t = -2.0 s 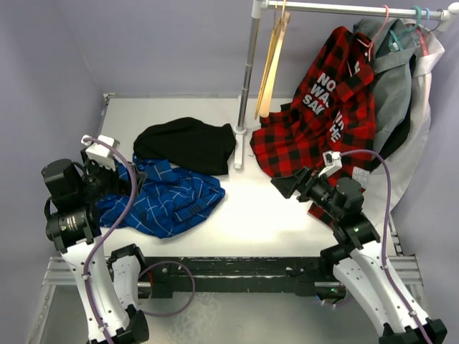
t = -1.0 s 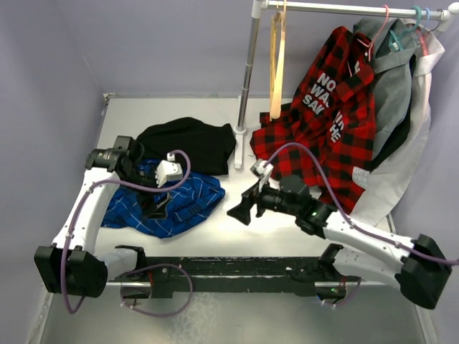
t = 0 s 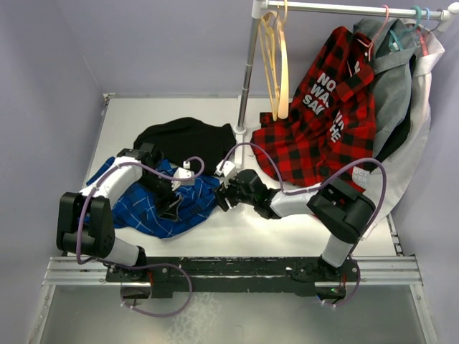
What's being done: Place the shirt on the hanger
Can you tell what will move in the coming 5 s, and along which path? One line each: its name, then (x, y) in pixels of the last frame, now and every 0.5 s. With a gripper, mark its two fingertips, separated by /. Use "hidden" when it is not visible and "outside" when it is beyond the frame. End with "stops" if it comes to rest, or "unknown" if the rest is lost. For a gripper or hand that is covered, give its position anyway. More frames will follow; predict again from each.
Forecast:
blue plaid shirt: (159, 197) (158, 197) (154, 191) (163, 175) (167, 170) (175, 184) (174, 196) (174, 191) (169, 189) stops
robot's left gripper: (176, 203)/(178, 220) (178, 207)/(179, 216) (176, 182)/(176, 182) (147, 130)/(147, 130) (134, 119)/(134, 119) (150, 150)/(150, 150) (128, 163)/(128, 163) (124, 160)/(124, 160) (103, 150)/(122, 162) (113, 117)/(136, 136) (144, 135)/(163, 152)
robot's right gripper: (214, 200)/(224, 188) (214, 192)/(214, 192) (206, 147)/(206, 147) (199, 110)/(199, 110) (210, 112)/(210, 112) (209, 135)/(209, 135) (185, 159)/(186, 158) (197, 145)/(216, 135) (234, 138)/(252, 115) (291, 66)/(318, 60) (304, 40)/(328, 37)

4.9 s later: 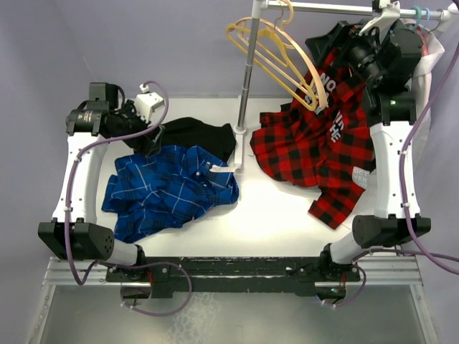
peach plastic hanger: (288, 58) (288, 58) (290, 58) (286, 56) (297, 53) (303, 59) (311, 89) (322, 136) (306, 196) (291, 230) (280, 210)
yellow hanger with metal hook: (273, 63) (275, 62) (275, 62) (270, 60) (267, 64) (270, 64) (270, 64) (271, 62) (262, 61) (270, 59) (267, 56)
robot's left gripper: (141, 133)/(160, 150) (149, 138)/(167, 155) (154, 145)/(171, 161) (155, 146)/(172, 163) (156, 149)/(173, 166) (163, 150)/(179, 167) (196, 156)/(211, 175) (190, 151)/(210, 165) (188, 156)/(201, 164) (193, 162)/(194, 162) (193, 155)/(194, 155)
robot's right gripper: (307, 40)/(333, 37) (297, 52)/(317, 50) (291, 45)/(308, 44) (285, 42)/(298, 41) (290, 42)/(293, 42) (298, 48)/(300, 48) (312, 71)/(315, 71) (332, 137)/(335, 136) (315, 207)/(318, 206) (295, 232)/(297, 231) (288, 209)/(289, 209)

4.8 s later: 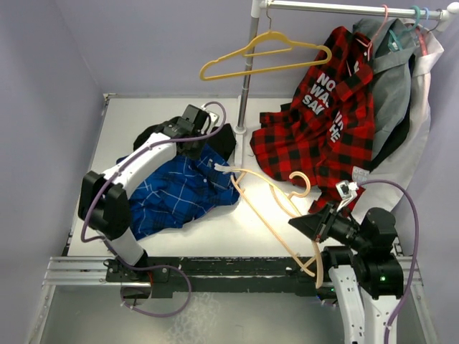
peach plastic hanger: (283, 217) (277, 201) (261, 192) (244, 187) (238, 179) (229, 178) (221, 177) (214, 174) (209, 169) (205, 165) (205, 165)
robot's left gripper: (192, 154)/(193, 155) (194, 155)/(195, 156) (196, 149)/(196, 150) (197, 151)/(197, 152) (198, 153)/(199, 153) (195, 152)/(196, 152) (194, 153)/(195, 153) (197, 160)/(198, 161) (197, 162)/(198, 163) (191, 183)/(199, 203) (180, 128)/(182, 154)
robot's right gripper: (290, 219)/(291, 218) (284, 198)/(285, 199) (257, 195)/(258, 195) (248, 183)/(249, 183) (238, 179)/(239, 179) (231, 182)/(233, 182) (226, 182)/(227, 182) (214, 173)/(215, 173) (206, 172)/(207, 172) (211, 162)/(211, 162) (210, 162)/(211, 162)

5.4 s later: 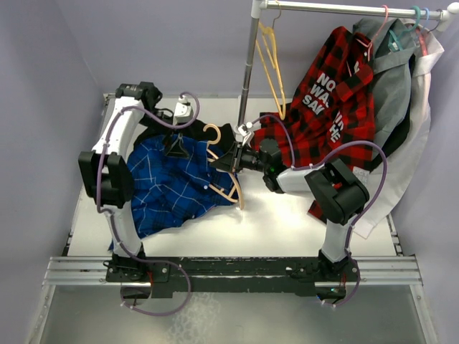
blue plaid shirt: (171, 186) (170, 186) (170, 186) (170, 186) (170, 187) (170, 187) (170, 187) (170, 188) (169, 190) (167, 191) (161, 193)
peach plastic hanger: (205, 165) (205, 165) (205, 167) (205, 168) (205, 169) (205, 169) (205, 168) (204, 170) (203, 173) (198, 175) (193, 176)
robot's left gripper: (195, 136)/(191, 157) (201, 129)/(197, 149) (209, 144)/(203, 162) (207, 159)/(203, 169) (207, 160)/(204, 169) (206, 160)/(202, 169) (210, 155)/(203, 173) (209, 155)/(208, 160) (207, 159)/(206, 161) (198, 167)/(197, 169) (197, 168)/(196, 171)
robot's right gripper: (211, 164)/(212, 164) (211, 164)/(212, 164) (211, 165)/(212, 165) (212, 167)/(213, 167) (212, 169)/(213, 168) (211, 169)/(212, 168) (212, 166)/(212, 166) (211, 168)/(211, 167) (211, 168)/(212, 168) (227, 157)/(239, 145) (247, 183)/(255, 178)

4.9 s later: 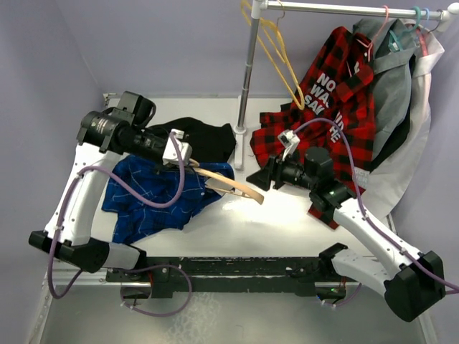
blue plaid shirt: (161, 193) (161, 193) (160, 193) (160, 193) (162, 193) (162, 192) (161, 193) (163, 190) (167, 186) (172, 183) (183, 187)
peach plastic hanger: (194, 176) (192, 180) (194, 179) (193, 175) (189, 175) (183, 166) (180, 167) (180, 161) (183, 154) (186, 151) (191, 153)
yellow hanger with metal hook: (276, 55) (271, 63) (287, 62) (283, 66) (285, 64) (290, 69) (283, 62) (287, 64) (288, 67) (286, 64) (288, 63)
robot's left gripper: (197, 168)/(196, 170) (196, 169)/(195, 172) (197, 167)/(196, 170) (198, 165)/(197, 168) (189, 166)/(188, 169) (182, 157)/(182, 160) (178, 155)/(178, 158) (175, 150)/(175, 153) (178, 153)/(178, 156) (184, 146)/(184, 149) (190, 143)/(190, 146)
robot's right gripper: (247, 178)/(255, 173) (233, 194)/(239, 186) (227, 206)/(233, 199) (229, 194)/(229, 194) (247, 182)/(247, 182) (250, 179)/(250, 179) (246, 178)/(246, 178) (235, 187)/(235, 187) (221, 163)/(221, 163) (203, 179)/(203, 179) (172, 198)/(187, 182)

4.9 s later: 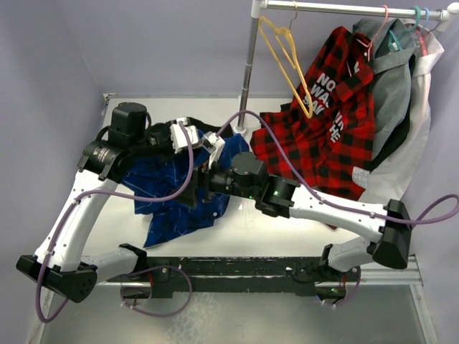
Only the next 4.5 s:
blue plaid shirt: (183, 186) (184, 198) (183, 205) (182, 206) (182, 206) (184, 206) (196, 211) (215, 217) (225, 217) (239, 216)
peach plastic hanger: (191, 150) (191, 176) (188, 190) (188, 193) (188, 195) (189, 194) (206, 198) (229, 198) (242, 198) (251, 199)
robot's left gripper: (190, 144)/(190, 146) (192, 170)/(192, 172) (189, 188)/(188, 191) (189, 187)/(188, 190) (189, 190)/(188, 193) (189, 190)/(188, 193) (194, 171)/(187, 205) (181, 161)/(181, 192) (171, 164)/(173, 180) (166, 172)/(166, 172)
robot's right gripper: (169, 196)/(182, 183) (249, 203)/(264, 171) (235, 220)/(234, 187) (215, 212)/(215, 189) (213, 208)/(213, 201) (202, 204)/(203, 200) (222, 206)/(223, 202) (244, 210)/(245, 207) (256, 212)/(257, 209) (270, 212)/(271, 209)

